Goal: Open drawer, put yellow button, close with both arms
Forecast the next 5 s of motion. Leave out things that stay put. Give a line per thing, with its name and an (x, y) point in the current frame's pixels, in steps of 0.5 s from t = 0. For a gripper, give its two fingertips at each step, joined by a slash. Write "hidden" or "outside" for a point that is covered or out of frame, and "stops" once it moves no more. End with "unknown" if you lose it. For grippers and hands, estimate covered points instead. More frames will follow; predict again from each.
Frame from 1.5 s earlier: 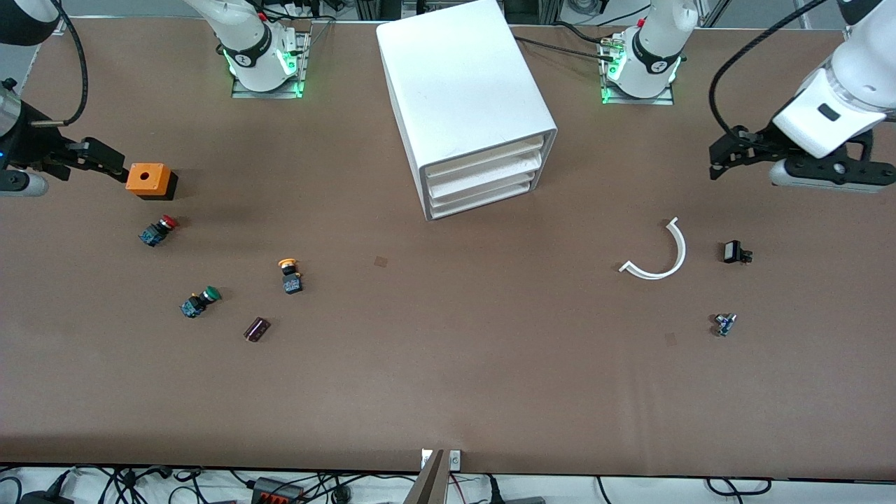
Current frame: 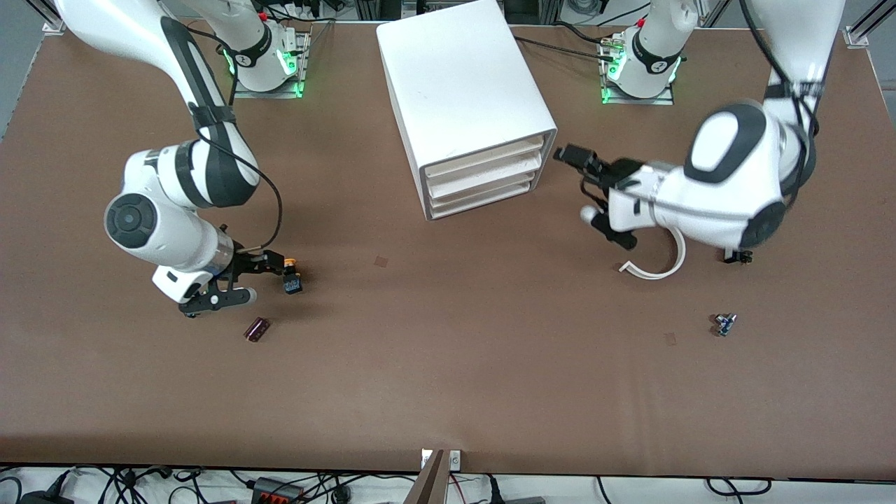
yellow button: (290, 276) (290, 276) (290, 276) (290, 276) hidden hidden hidden (455, 223) (468, 218) (491, 208) hidden
white drawer: (484, 157) (484, 157) (484, 157) (484, 157) (489, 168) (493, 180) stops
robot's left gripper: (556, 156)/(583, 176) (541, 172)/(550, 190) (510, 149)/(512, 167) (505, 145)/(505, 155) (504, 154)/(504, 158) (521, 192)/(521, 196) (530, 197)/(533, 215) (563, 188)/(582, 207) (609, 199)/(650, 217) (675, 234)/(732, 242) (685, 252)/(741, 258)
robot's right gripper: (236, 278)/(277, 271) (268, 289)/(305, 282) (274, 283)/(309, 277) (284, 284)/(299, 281) (272, 299)/(290, 295) (291, 296)/(311, 289) (349, 271)/(370, 264) (420, 236)/(442, 230) (464, 223)/(484, 217) (480, 214)/(499, 208) (480, 195)/(499, 189)

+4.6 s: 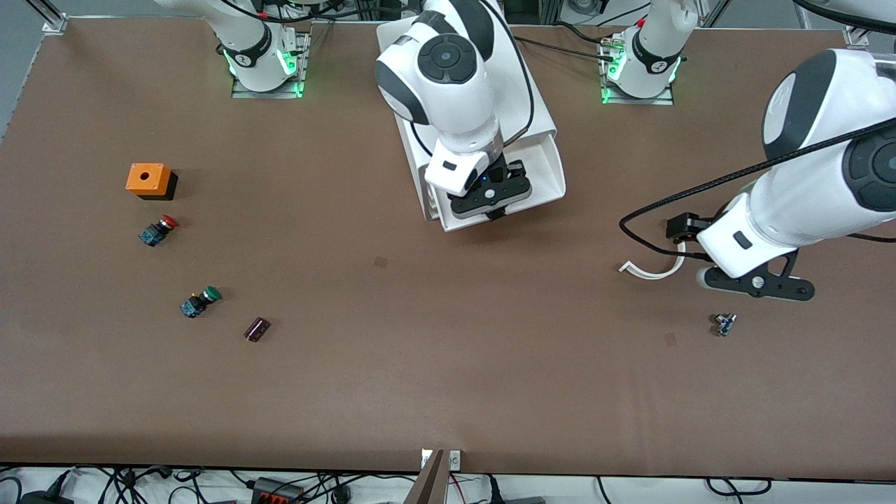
yellow button: (494, 207) hidden hidden hidden hidden hidden (489, 178) (489, 178) (488, 176) (487, 174) hidden
white drawer: (494, 183) (494, 183) (494, 183) (494, 183) (494, 183) (494, 183) (494, 183) (494, 183) (494, 182) (490, 172) (485, 160)
robot's left gripper: (677, 237)/(734, 244) (683, 249)/(739, 255) (673, 227)/(727, 233) (658, 236)/(708, 242) (653, 235)/(704, 241) (637, 233)/(686, 234) (570, 223)/(617, 222) (512, 230)/(556, 228) (499, 234)/(540, 228) (492, 213)/(532, 206) (478, 178)/(519, 172)
robot's right gripper: (481, 211)/(501, 205) (480, 193)/(499, 187) (482, 185)/(501, 179) (482, 186)/(500, 182) (468, 189)/(510, 184) (422, 227)/(470, 229) (311, 283)/(359, 294) (184, 298)/(234, 306) (106, 288)/(159, 294) (40, 251)/(95, 258) (14, 221)/(72, 225)

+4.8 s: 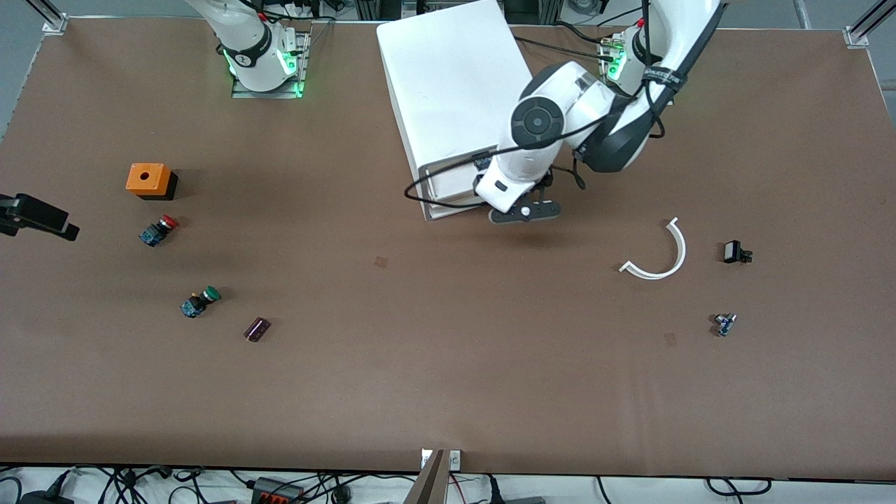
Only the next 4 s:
robot's left gripper: (488, 193)/(528, 188) (474, 171)/(514, 164) (480, 177)/(519, 169) (537, 211)/(581, 207) (611, 218)/(660, 222) (721, 205)/(779, 221) (729, 192)/(788, 210) (734, 180)/(793, 195) (739, 182)/(798, 195)
robot's right gripper: (19, 230)/(74, 234) (15, 217)/(75, 220) (34, 183)/(91, 186) (53, 166)/(107, 168) (50, 171)/(105, 174) stops

